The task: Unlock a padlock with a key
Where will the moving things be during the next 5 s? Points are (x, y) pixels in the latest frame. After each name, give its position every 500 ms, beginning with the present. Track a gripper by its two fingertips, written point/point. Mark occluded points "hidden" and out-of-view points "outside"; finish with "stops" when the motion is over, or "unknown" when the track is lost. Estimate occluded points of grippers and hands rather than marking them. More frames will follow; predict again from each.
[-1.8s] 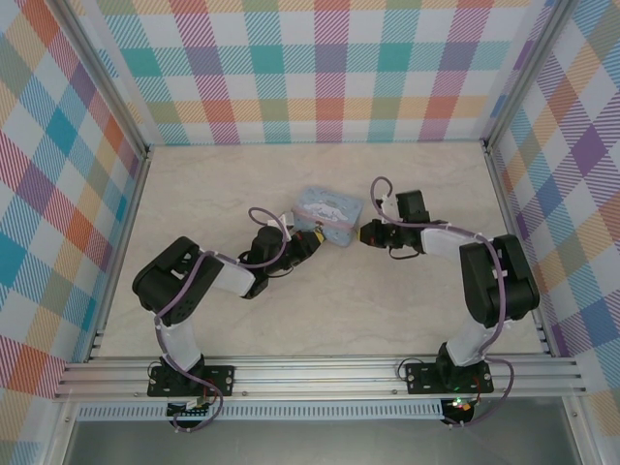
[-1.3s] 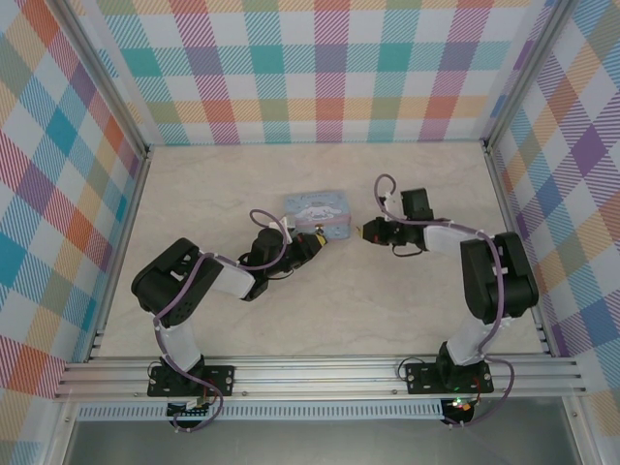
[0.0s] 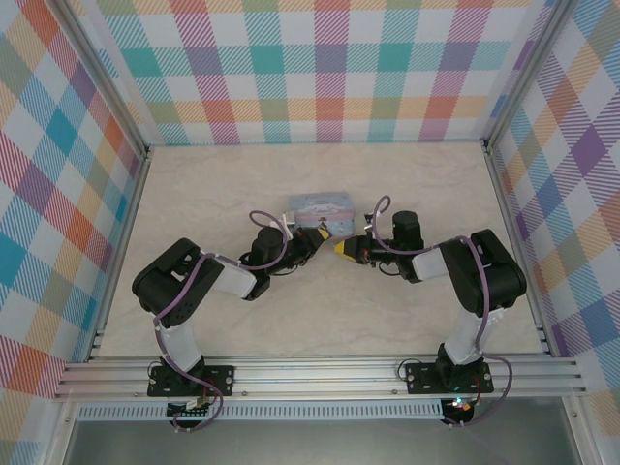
robot's right gripper: (336, 246)/(336, 246) (336, 244)/(336, 244) (335, 244)/(335, 244) (334, 242)/(334, 242) (337, 239)/(337, 239) (337, 240)/(337, 240) (335, 238)/(335, 238) (334, 233)/(334, 233) (334, 234)/(334, 234) (336, 236)/(336, 236) (338, 239)/(338, 239)

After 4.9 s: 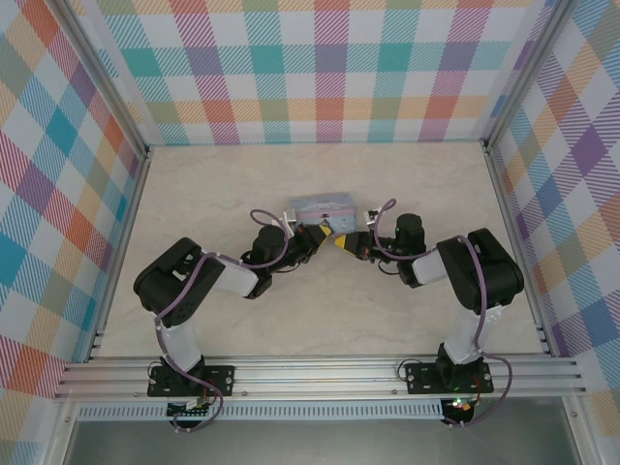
robot's right gripper: (337, 239)/(337, 239) (339, 240)/(339, 240) (336, 240)/(336, 240) (336, 238)/(336, 238) (335, 235)/(335, 235) (334, 232)/(334, 233) (340, 235)/(343, 238) (347, 241)/(357, 240) (339, 262)/(352, 251) (336, 252)/(345, 241) (335, 244)/(339, 240)

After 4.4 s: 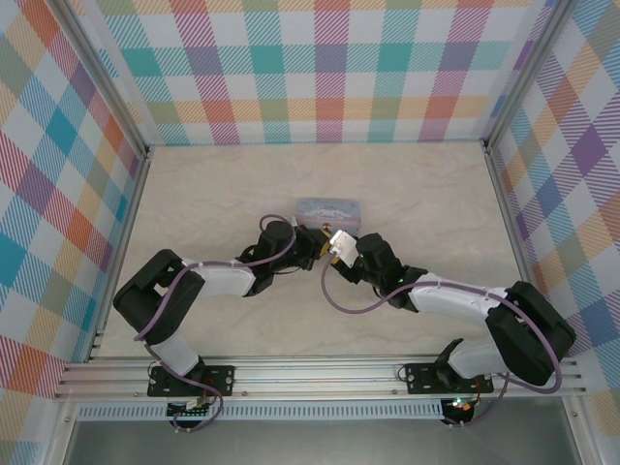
light blue tin box: (327, 221) (327, 220) (326, 220) (325, 222) (323, 226) (322, 229) (321, 229) (319, 229) stops
small teal padlock: (326, 239) (325, 239) (323, 239) (321, 243) (319, 251) (319, 257) (319, 258) stops
small silver key: (331, 250) (330, 250) (328, 250) (326, 253) (324, 260) (325, 267) stops
robot's left gripper: (329, 236)/(329, 235) (329, 236)/(329, 235) (329, 237)/(329, 237) (327, 240)/(327, 240) (319, 252)/(320, 251) (316, 262)/(322, 256) (267, 238)/(283, 224) (277, 225)/(297, 209) (285, 233)/(306, 219) (273, 242)/(294, 226) (288, 216)/(310, 201)
robot's right gripper: (336, 254)/(346, 242) (335, 246)/(340, 240) (337, 242)/(337, 241) (333, 246)/(333, 246) (346, 241)/(359, 233) (349, 235)/(367, 234) (345, 226)/(368, 228) (338, 220)/(359, 225) (329, 212)/(348, 216) (339, 205)/(363, 203) (334, 262)/(347, 257)

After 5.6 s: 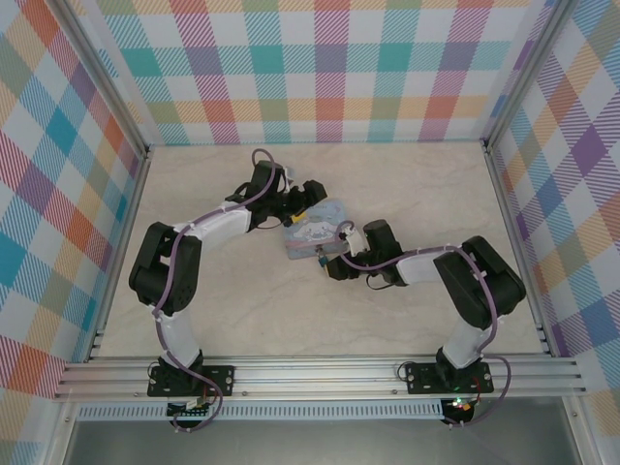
light blue tin box: (316, 229) (317, 229) (317, 229) (314, 233) (310, 236) (307, 236) (304, 236) (300, 235) stops
small teal padlock: (323, 260) (323, 259) (323, 259) (328, 255) (333, 253) (338, 255) (343, 256) (342, 275) (340, 290) (339, 295) (339, 295)
small silver key: (327, 268) (327, 267) (326, 267) (330, 265) (333, 263) (339, 265) (344, 267) (343, 287) (339, 301) (337, 306) (337, 306)
robot's left gripper: (306, 210)/(326, 196) (306, 211)/(326, 196) (304, 211)/(325, 197) (301, 223)/(322, 208) (302, 226)/(321, 210) (304, 226)/(322, 210) (300, 224)/(319, 208) (288, 221)/(310, 205) (259, 218)/(282, 200) (212, 225)/(239, 206) (167, 245)/(201, 230)
robot's right gripper: (326, 265)/(335, 260) (321, 263)/(329, 258) (326, 259)/(327, 258) (336, 254)/(337, 254) (337, 248)/(337, 248) (337, 234)/(338, 234) (351, 237)/(351, 237) (340, 287)/(340, 287) (340, 294)/(347, 295) (362, 254)/(382, 254) (415, 226)/(448, 231)

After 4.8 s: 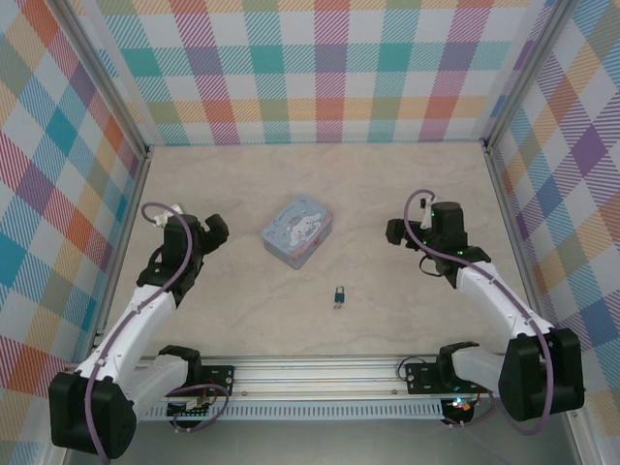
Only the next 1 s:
robot's left gripper: (179, 238)/(211, 221) (173, 238)/(208, 229) (190, 230)/(224, 227)
robot's right gripper: (395, 223)/(428, 227) (414, 230)/(446, 232) (411, 223)/(443, 223)

